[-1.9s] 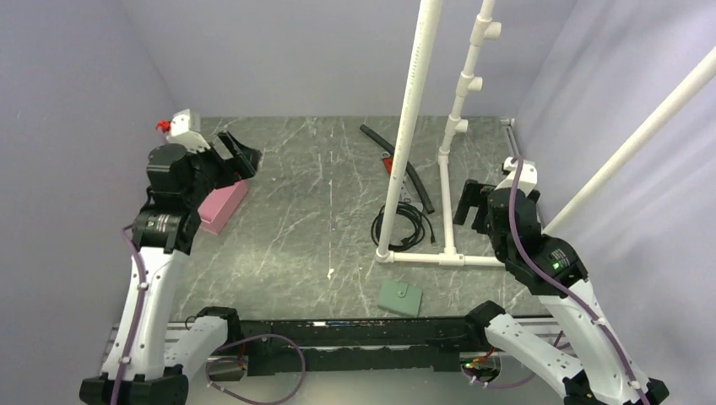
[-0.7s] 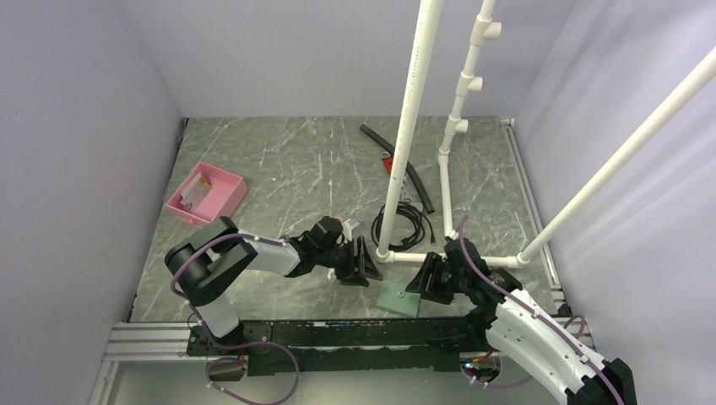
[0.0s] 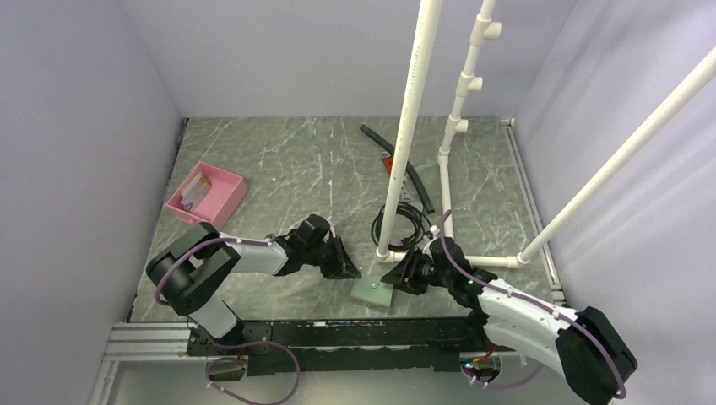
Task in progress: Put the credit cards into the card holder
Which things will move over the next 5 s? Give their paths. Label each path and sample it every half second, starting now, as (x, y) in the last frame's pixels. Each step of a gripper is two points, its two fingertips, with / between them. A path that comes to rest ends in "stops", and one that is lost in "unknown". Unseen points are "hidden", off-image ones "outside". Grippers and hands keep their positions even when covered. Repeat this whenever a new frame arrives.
green card holder with blue sleeves: (373, 292) (334, 253) (334, 218) (338, 218) (337, 217) (342, 210) stops
robot's left gripper: (360, 275)/(360, 274) (327, 237)/(327, 237) (302, 199)/(326, 194) (310, 237)/(325, 223) (320, 225)/(327, 212) (332, 207)/(333, 205) (338, 200)/(338, 200) stops
robot's right gripper: (383, 278)/(389, 282) (415, 233)/(429, 242) (389, 186)/(401, 190) (347, 203)/(353, 203) (350, 214)/(352, 214) (350, 214)/(351, 214) (351, 206)/(362, 206) (346, 204)/(360, 202) (348, 205)/(356, 204) (366, 199)/(373, 199) (344, 208)/(361, 203)

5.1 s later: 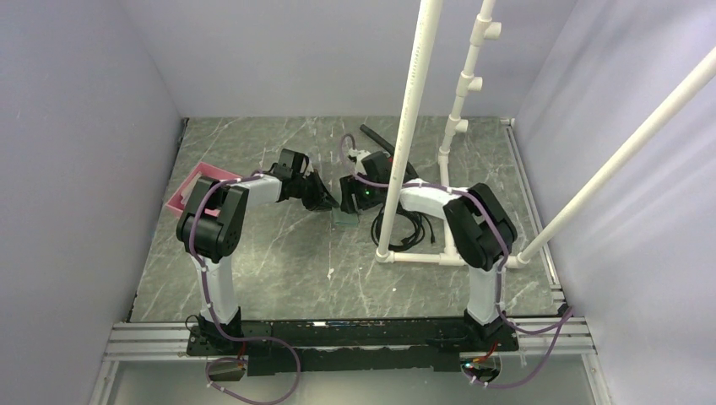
green card holder with blue sleeves: (346, 209) (351, 211) (349, 215) (344, 223) (348, 223) (352, 222) (350, 212) (351, 209) (353, 207) (355, 203) (357, 200)
robot's left gripper: (338, 206)/(338, 206) (337, 207)/(338, 207) (320, 212)/(342, 201) (328, 212)/(348, 202) (326, 213)/(338, 208) (326, 220)/(345, 210) (312, 220)/(335, 211) (321, 227)/(336, 217) (333, 218)/(345, 208) (338, 213)/(346, 206) (344, 196)/(344, 196)
robot's right gripper: (343, 208)/(360, 202) (366, 204)/(366, 204) (356, 196)/(356, 196) (351, 201)/(351, 202) (353, 198)/(353, 198) (354, 198)/(355, 198) (347, 185)/(347, 186) (363, 184)/(363, 184) (383, 195)/(383, 195) (386, 196)/(386, 196) (380, 190)/(390, 194)

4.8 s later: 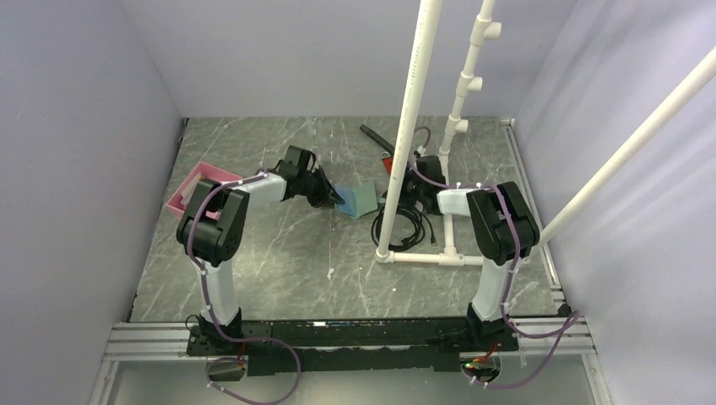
green card holder with blue sleeves: (357, 200) (356, 198) (357, 203) (349, 204) stops
robot's left gripper: (343, 202)/(343, 202) (343, 197)/(343, 197) (341, 200)/(341, 200) (327, 203)/(327, 203) (326, 206)/(326, 206) (335, 201)/(335, 201) (328, 206)/(332, 203) (321, 193)/(327, 190) (337, 201)/(337, 201) (334, 209)/(334, 209) (333, 208)/(333, 208)
robot's right gripper: (384, 195)/(386, 196) (368, 186)/(389, 188) (347, 192)/(367, 190) (363, 200)/(367, 200) (353, 194)/(372, 192) (339, 184)/(343, 184) (349, 211)/(350, 211) (347, 208)/(348, 209) (347, 208)/(347, 208) (346, 206)/(347, 206) (351, 204)/(353, 205)

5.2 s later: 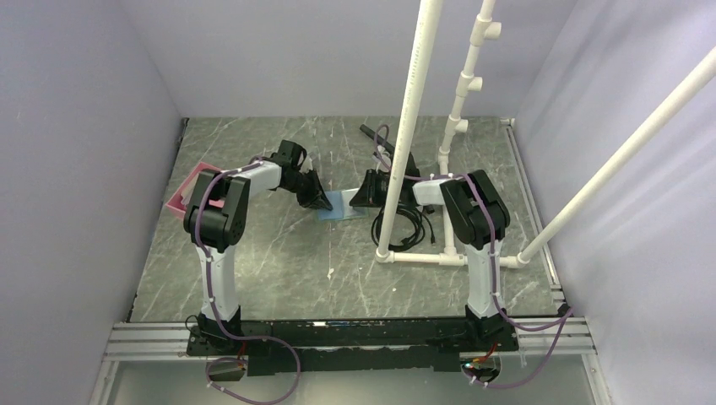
robot's left gripper: (331, 208)/(331, 208) (329, 204)/(333, 201) (325, 205)/(330, 202) (322, 207)/(331, 201) (315, 196)/(331, 187) (237, 184)/(266, 171) (172, 182)/(204, 173) (170, 185)/(202, 188) (170, 191)/(202, 194) (171, 195)/(201, 199) (176, 195)/(194, 198)

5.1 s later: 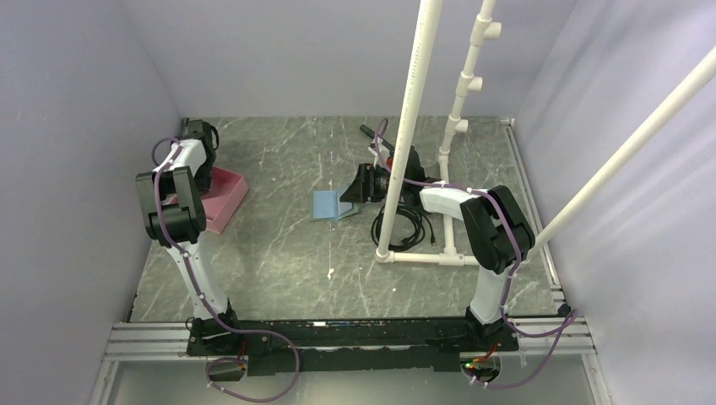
robot's left gripper: (176, 195)/(193, 198) (178, 196)/(192, 198) (177, 195)/(193, 198) (178, 194)/(190, 196) (177, 191)/(187, 193) (178, 192)/(190, 194) (178, 191)/(201, 194) (184, 187)/(202, 188) (184, 197)/(201, 196) (184, 202)/(199, 202) (186, 208)/(197, 207)

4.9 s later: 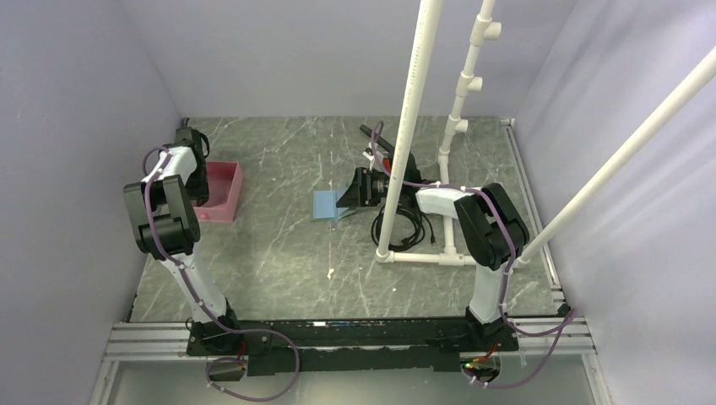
silver credit card: hidden hidden hidden hidden hidden hidden hidden hidden (180, 196) (222, 139) (315, 148)
robot's left gripper: (184, 208)/(197, 207) (192, 207)/(194, 207) (196, 205)/(196, 205) (191, 200)/(191, 200) (187, 201)/(192, 200) (188, 211)/(196, 208) (192, 213)/(193, 212) (186, 202)/(186, 202) (184, 192)/(184, 192) (216, 151)/(216, 151) (328, 165)/(328, 165)
robot's right gripper: (337, 204)/(346, 204) (337, 206)/(346, 206) (337, 205)/(346, 206) (336, 205)/(345, 205) (336, 205)/(344, 206) (335, 206)/(344, 206) (334, 207)/(343, 207) (334, 207)/(343, 207) (334, 206)/(343, 206) (341, 203)/(353, 204) (366, 167)/(374, 173)

